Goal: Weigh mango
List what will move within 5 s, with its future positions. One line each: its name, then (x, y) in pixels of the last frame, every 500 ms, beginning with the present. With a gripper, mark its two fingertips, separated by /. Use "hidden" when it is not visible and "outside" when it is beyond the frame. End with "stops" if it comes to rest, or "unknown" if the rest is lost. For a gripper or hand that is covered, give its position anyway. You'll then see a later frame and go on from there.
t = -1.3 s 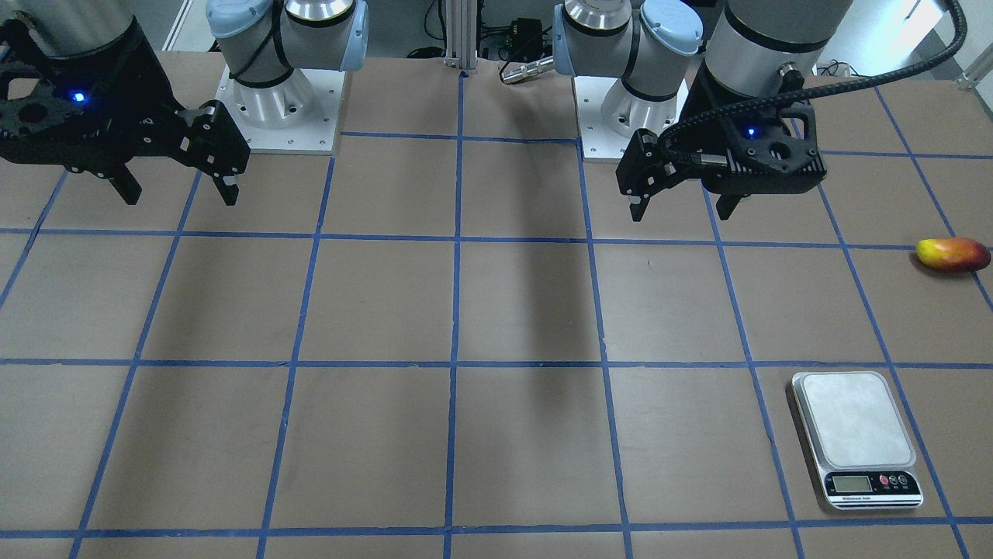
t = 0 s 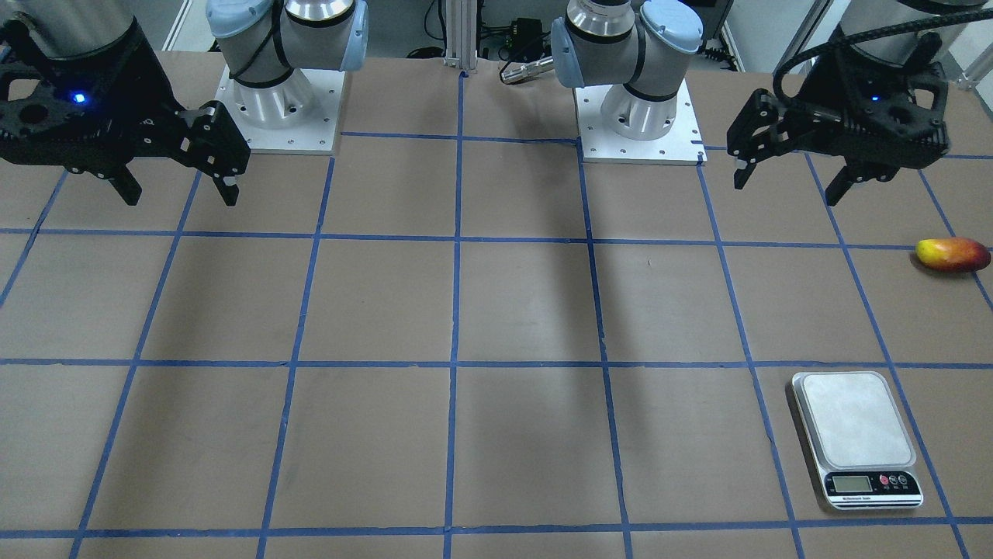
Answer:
red-yellow mango: (953, 255) (953, 255) (953, 255) (953, 255) (953, 255) (953, 255) (953, 255) (964, 262) (979, 272) (963, 304) (924, 355)
robot's left gripper: (827, 199)/(744, 184) (958, 187)/(879, 157) outside/(960, 153) outside/(989, 191) outside/(975, 205) (978, 259)/(957, 220) (964, 275)/(944, 236) (956, 275)/(941, 246) (975, 278)/(958, 249) outside/(974, 297) (931, 407)/(909, 366)

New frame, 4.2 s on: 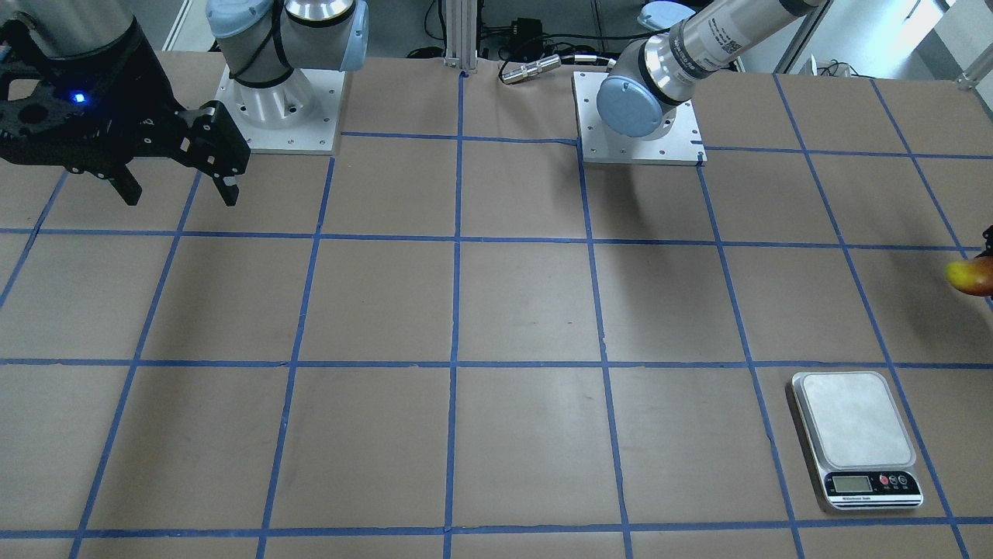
red-yellow mango: (985, 276) (945, 327) (906, 378) (882, 409) (877, 416) stops
robot's left gripper: (990, 296)/(971, 264) (973, 370)/(952, 332) (903, 421)/(884, 380) (886, 435)/(869, 394) (882, 440)/(865, 399) (900, 441)/(873, 386) (916, 370)/(881, 311) (930, 262)/(877, 206) (904, 220)/(835, 180) (776, 222)/(702, 200) (695, 215)/(620, 208)

